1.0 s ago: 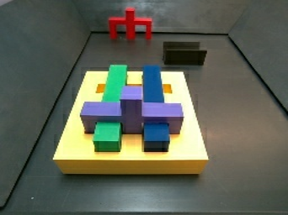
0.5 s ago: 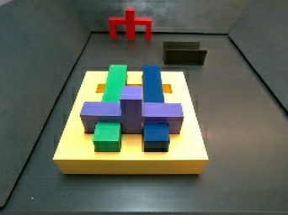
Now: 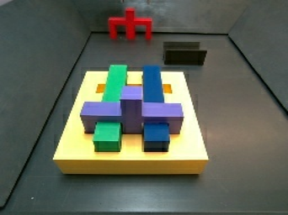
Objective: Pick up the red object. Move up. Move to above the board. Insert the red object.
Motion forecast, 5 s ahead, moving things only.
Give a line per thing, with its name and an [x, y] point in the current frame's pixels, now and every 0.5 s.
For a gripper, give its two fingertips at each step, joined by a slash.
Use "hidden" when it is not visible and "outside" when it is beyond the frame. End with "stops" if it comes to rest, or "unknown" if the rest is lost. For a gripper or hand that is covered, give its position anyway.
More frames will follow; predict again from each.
red three-pronged block: [130, 24] [130, 24] [130, 24] [129, 23] [129, 23] [128, 23] [128, 17] [128, 8] [127, 2] hidden hidden
robot gripper: [123, 3]/[148, 4] [118, 9]/[144, 10] [121, 12]/[140, 13] [123, 15]/[136, 16] [123, 16]/[134, 18] [123, 16]/[134, 18] outside outside outside outside outside

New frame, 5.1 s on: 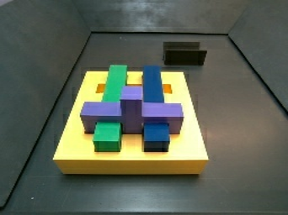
red three-pronged block: hidden hidden hidden [133, 14] [134, 38] [134, 51] [134, 59] [134, 66] stops
robot gripper: outside outside outside outside [122, 28]/[145, 28] [122, 42]/[145, 42] [122, 51]/[144, 50] [123, 59]/[145, 59] [121, 61]/[143, 61] stops

